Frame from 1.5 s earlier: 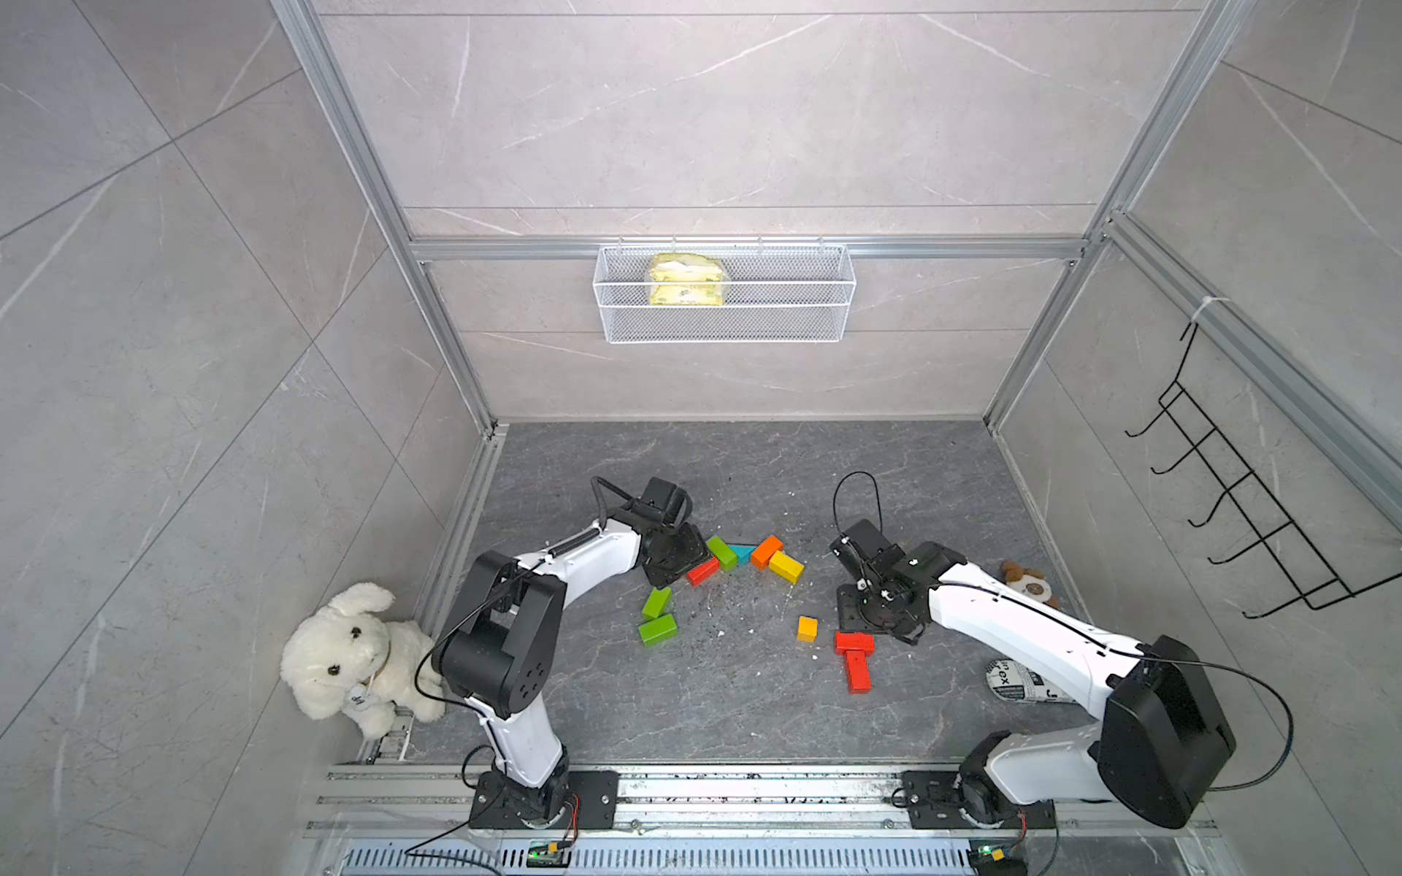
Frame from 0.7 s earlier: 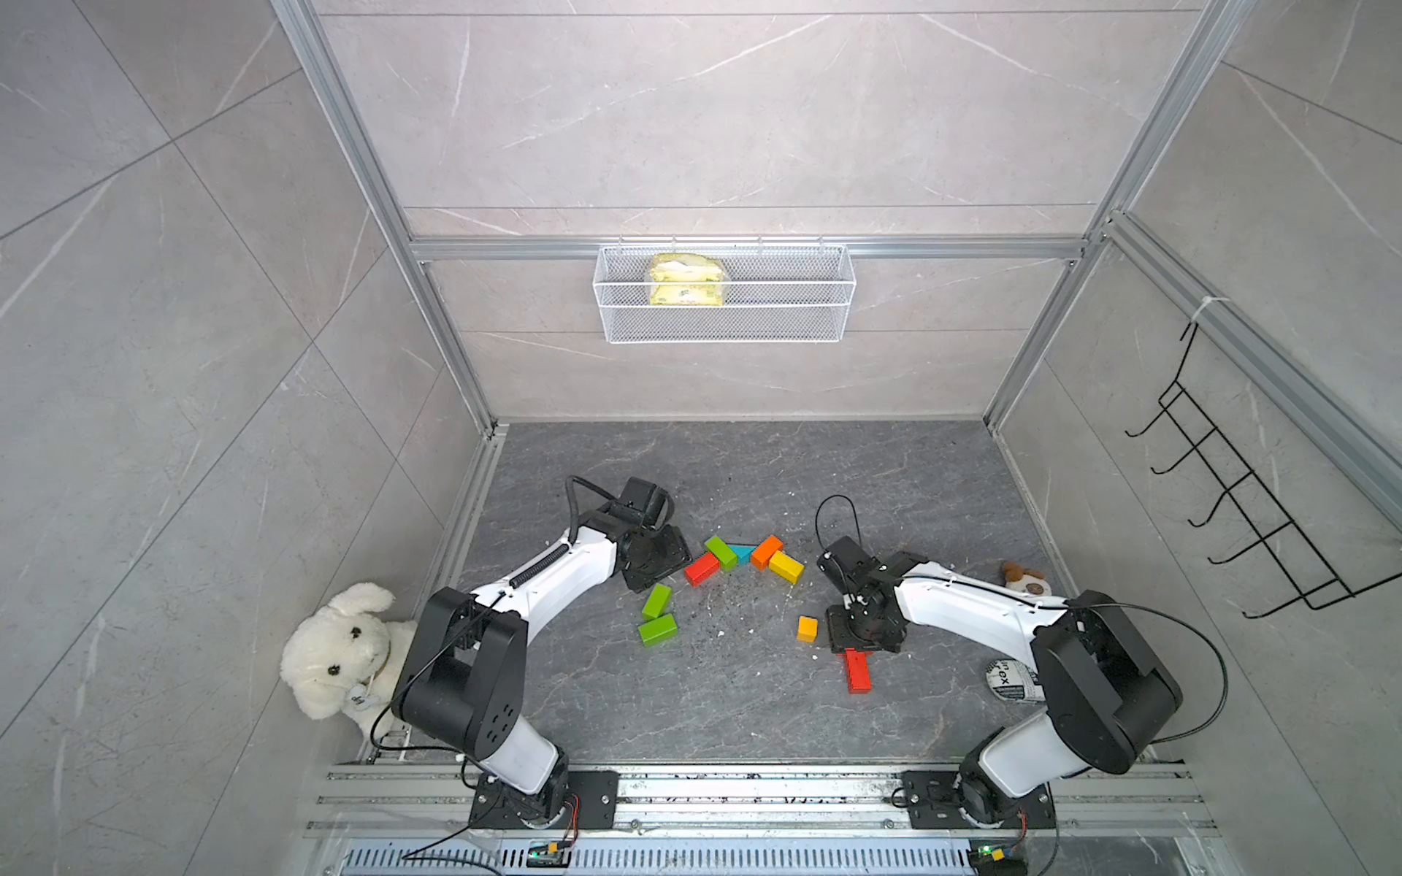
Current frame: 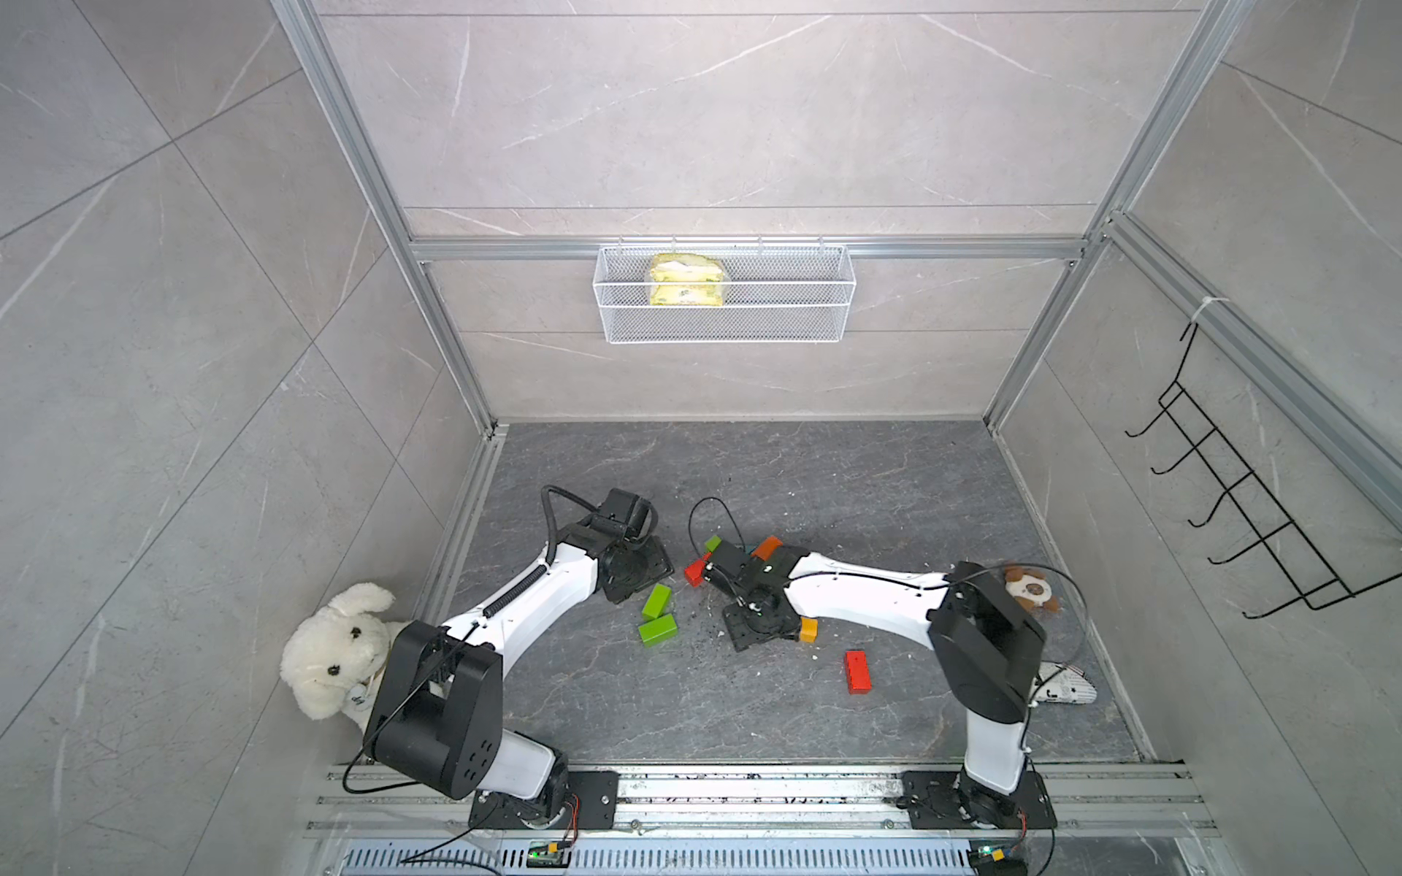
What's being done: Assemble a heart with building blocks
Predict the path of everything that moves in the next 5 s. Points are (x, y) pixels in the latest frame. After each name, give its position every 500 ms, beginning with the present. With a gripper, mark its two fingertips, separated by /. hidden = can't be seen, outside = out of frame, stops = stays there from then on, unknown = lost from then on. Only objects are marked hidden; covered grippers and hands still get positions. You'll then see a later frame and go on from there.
red rectangular block: hidden hidden (745, 631) hidden (721, 620) hidden hidden hidden hidden (710, 591) (710, 591)
robot's left gripper: (637, 583)/(667, 567) (626, 597)/(656, 579) (627, 600)/(656, 582) (627, 602)/(657, 584) (627, 602)/(656, 585) (626, 602)/(655, 585) (626, 602)/(656, 585) (625, 603)/(655, 586) (627, 601)/(658, 584) (634, 616)/(670, 602) (640, 598)/(670, 591)
robot's right gripper: (740, 636)/(770, 624) (726, 648)/(766, 628) (704, 626)/(739, 606) (735, 660)/(763, 644) (709, 624)/(722, 616) (706, 620)/(718, 611) (713, 610)/(725, 602) (707, 601)/(719, 593) (706, 605)/(727, 591) (739, 596)/(769, 580) (773, 608)/(796, 599)

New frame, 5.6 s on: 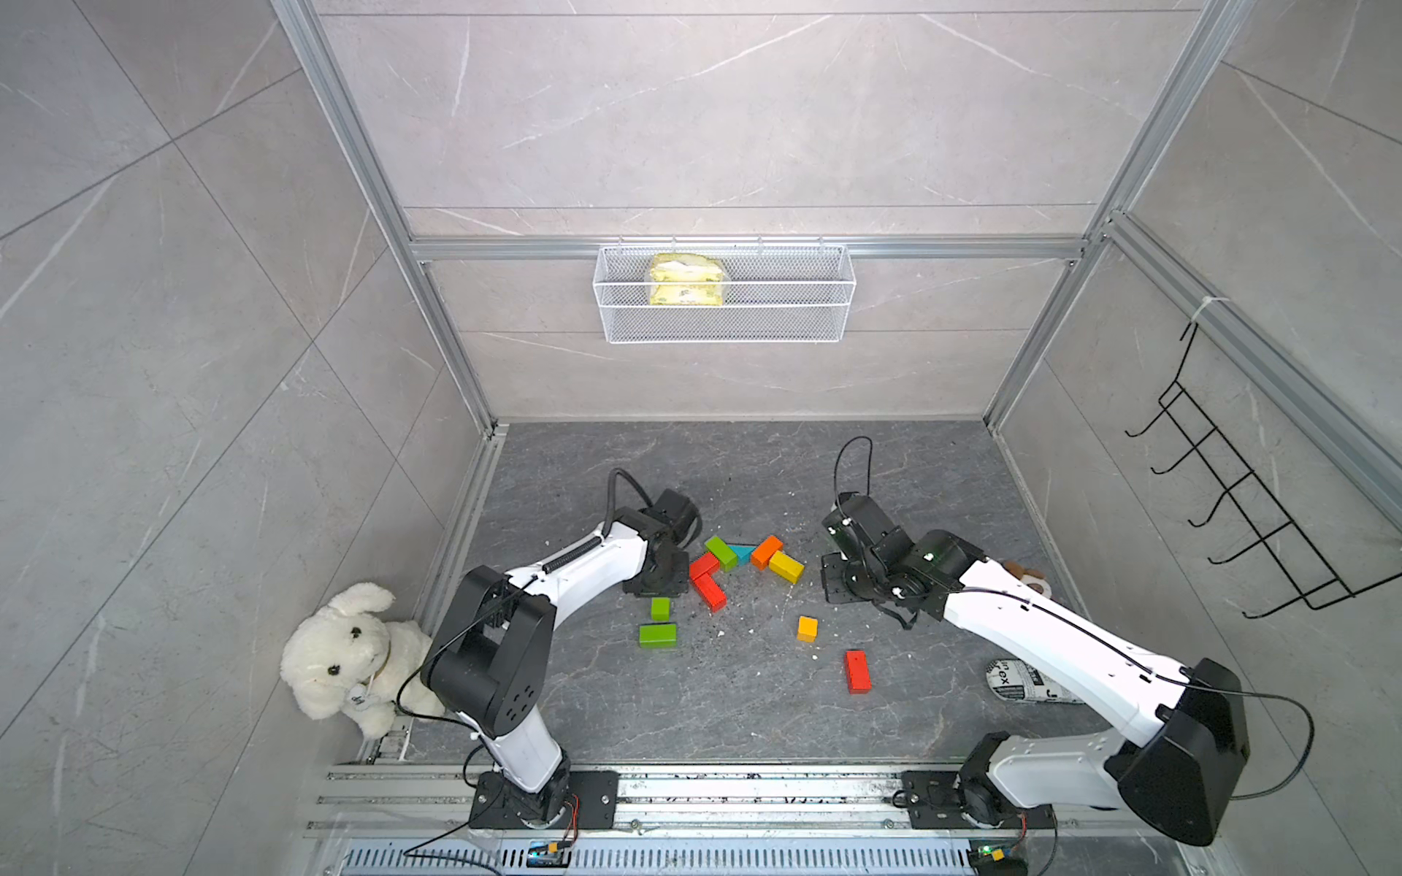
green rectangular block: (662, 604) (784, 600) (778, 602) (776, 599) (778, 596) (778, 595) (778, 591) (780, 589) (780, 589) hidden hidden
robot's left gripper: (657, 589)/(672, 589) (787, 584)/(800, 591) (771, 588)/(798, 604) (774, 593)/(787, 601) (776, 588)/(791, 596) (772, 585)/(794, 597) (743, 561)/(775, 574) (674, 573)/(709, 575) (642, 583)/(675, 576) (614, 602)/(647, 590) (619, 603)/(652, 590)
robot's right gripper: (828, 577)/(842, 575) (857, 589)/(872, 589) (870, 594)/(888, 595) (871, 594)/(889, 595) (871, 595)/(889, 596) (877, 626)/(903, 627) (845, 676)/(879, 673) (848, 680)/(864, 679) (802, 644)/(817, 638) (739, 654)/(756, 639) (724, 653)/(747, 633)

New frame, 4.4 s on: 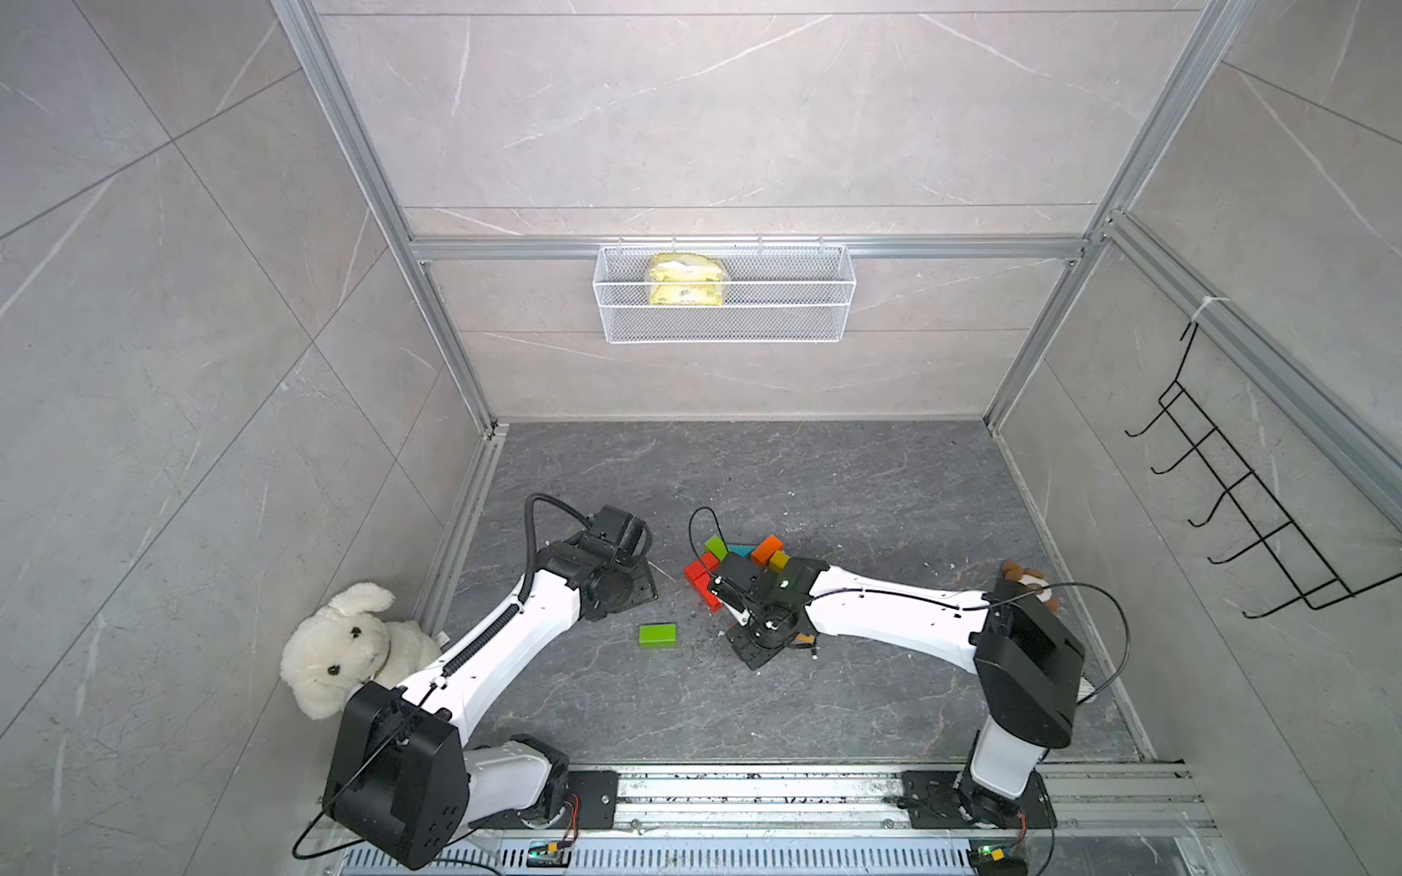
robot's left gripper: (614, 599)/(647, 587) (619, 603)/(652, 590) (620, 602)/(652, 590) (619, 605)/(652, 592) (620, 604)/(652, 591) (620, 603)/(652, 591) (624, 610)/(658, 597) (651, 645)/(689, 627) (641, 647)/(674, 619) (647, 634)/(676, 612) (659, 638)/(674, 626)
robot's right gripper: (746, 652)/(758, 642) (727, 650)/(745, 634) (725, 656)/(742, 640) (725, 643)/(736, 633) (730, 635)/(741, 625) (728, 627)/(739, 617) (724, 630)/(744, 613) (760, 609)/(795, 589) (790, 603)/(829, 588) (796, 603)/(824, 592) (806, 606)/(825, 600)

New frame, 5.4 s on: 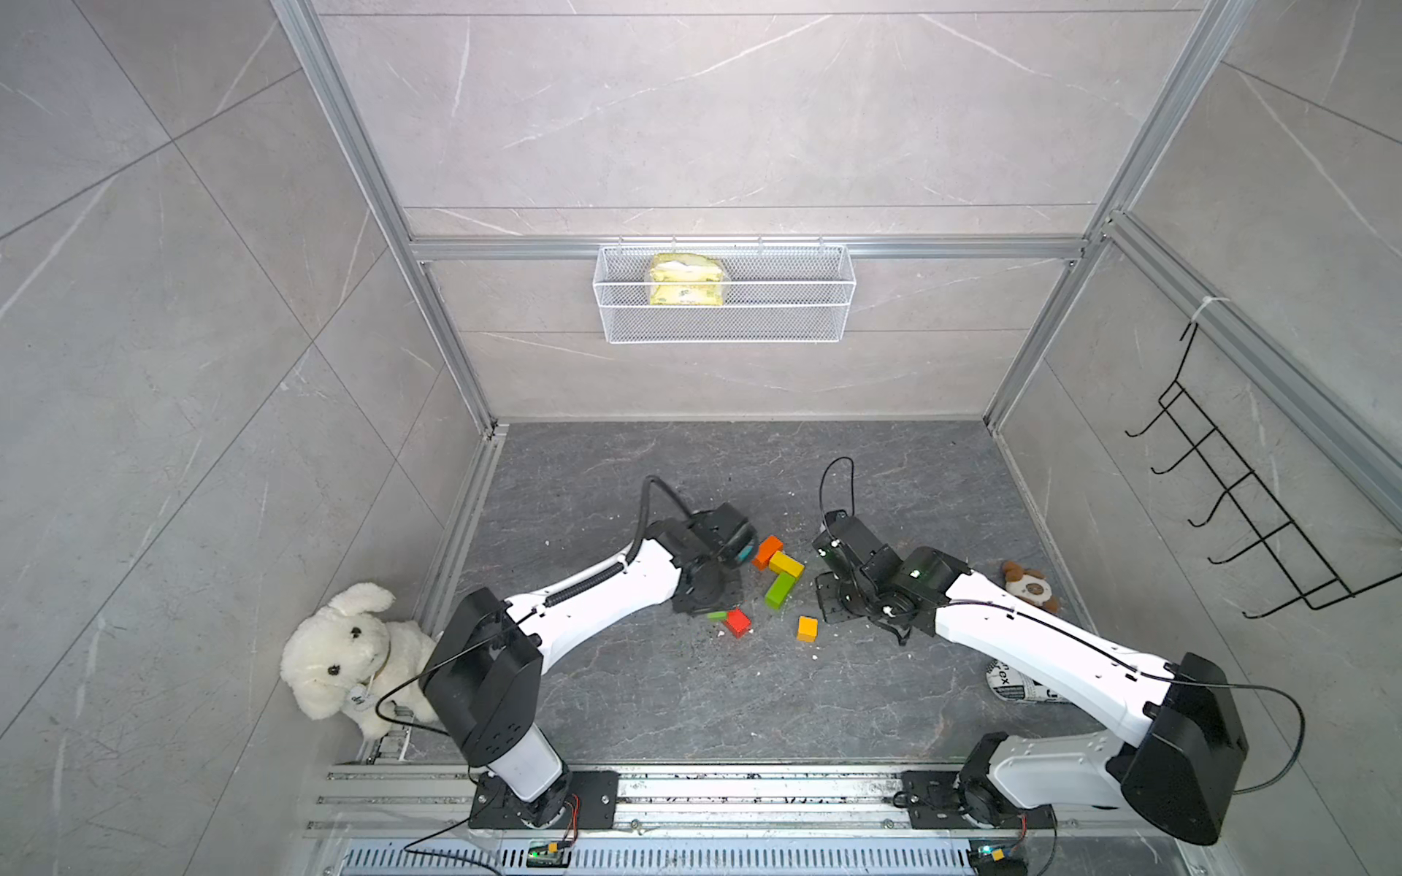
green rectangular block: (714, 607) (771, 626) (771, 629) (771, 627) (772, 622) stops
robot's left gripper: (709, 604)/(726, 601) (767, 622)/(783, 627) (766, 618)/(788, 627) (762, 623)/(780, 631) (768, 614)/(782, 621) (767, 613)/(782, 620) (767, 613)/(781, 620) (761, 611)/(781, 620) (756, 609)/(780, 621) (762, 610)/(778, 617) (748, 596)/(778, 610)
robot's right gripper: (824, 594)/(841, 590) (848, 599)/(866, 597) (852, 599)/(870, 598) (857, 601)/(875, 599) (858, 602)/(876, 600) (858, 602)/(876, 600) (858, 604)/(876, 602) (858, 605)/(875, 604) (856, 605)/(876, 604) (856, 607)/(875, 605) (827, 639)/(862, 633)

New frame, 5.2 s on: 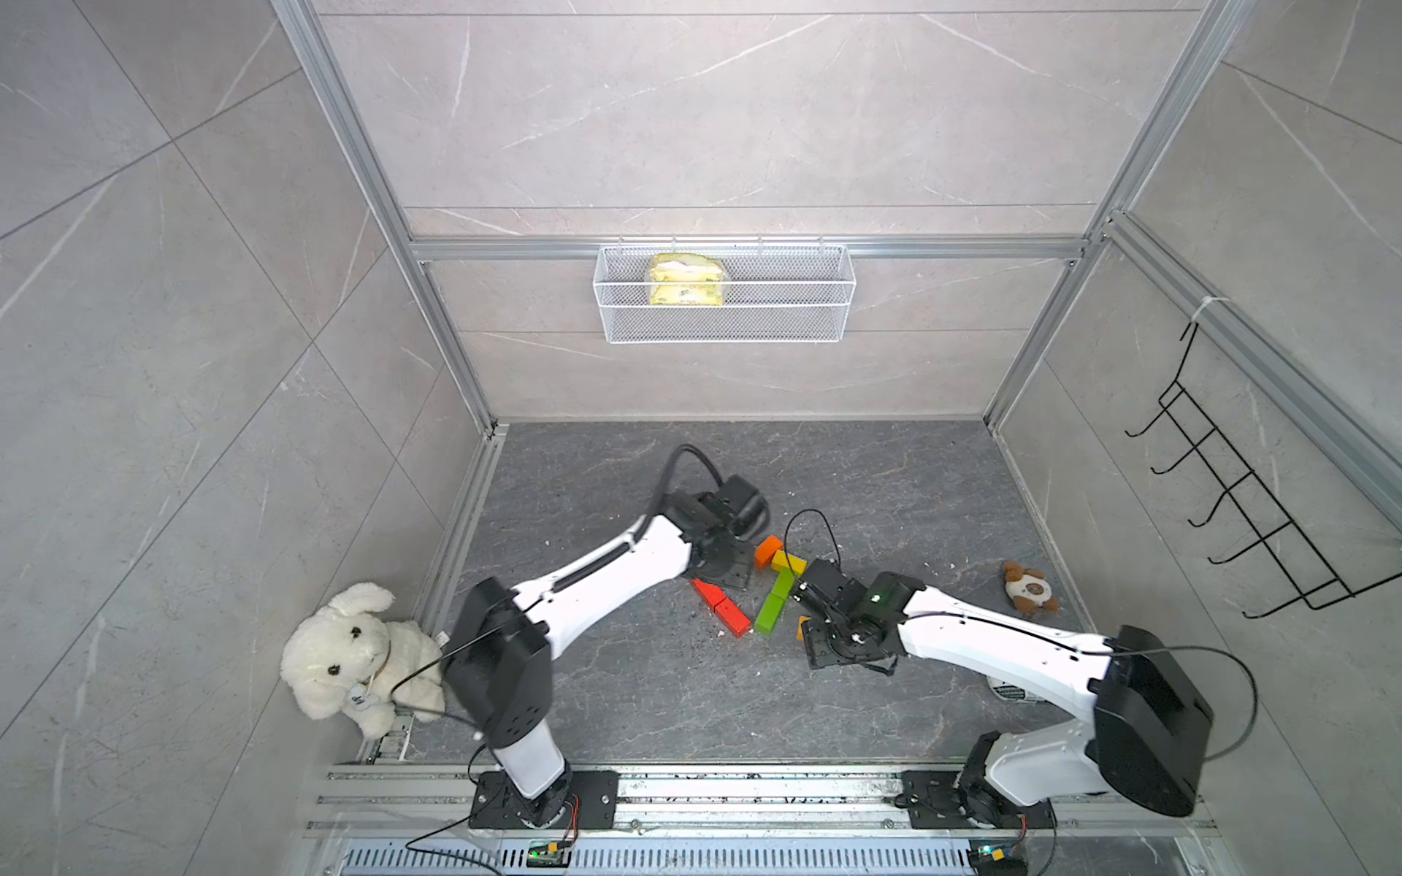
robot's left gripper: (708, 568)/(741, 576) (650, 589)/(683, 586) (654, 590)/(685, 587) (648, 597)/(679, 593) (645, 600)/(675, 595) (642, 599)/(672, 594) (642, 599)/(672, 594) (643, 598)/(672, 594) (642, 597)/(671, 593) (642, 597)/(671, 592) (567, 527)/(618, 512)
robot's right gripper: (812, 651)/(850, 645) (791, 636)/(820, 634) (800, 634)/(816, 632) (759, 667)/(775, 661) (746, 673)/(770, 663) (748, 675)/(764, 669) (749, 657)/(764, 652) (747, 646)/(765, 640) (747, 644)/(767, 637) (747, 641)/(769, 634) (812, 540)/(875, 540)

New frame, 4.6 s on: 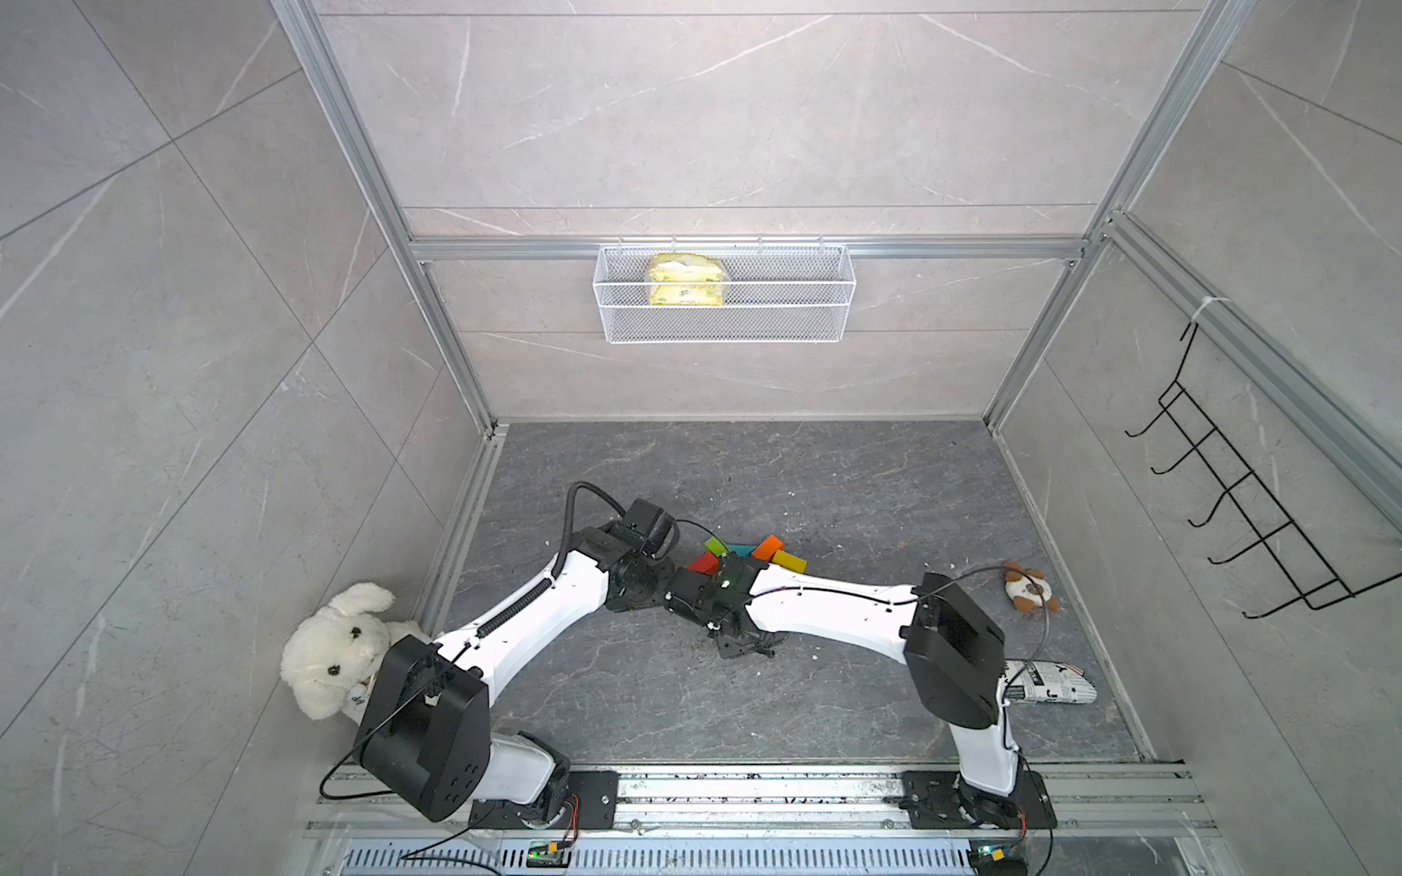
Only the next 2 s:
robot's left gripper: (641, 596)/(670, 592) (536, 519)/(591, 501) (483, 590)/(535, 567) (522, 563)/(573, 552) (528, 556)/(579, 548)
robot's right gripper: (746, 637)/(769, 629) (828, 524)/(885, 523) (910, 539)/(963, 557) (891, 551)/(942, 555) (888, 538)/(939, 540)

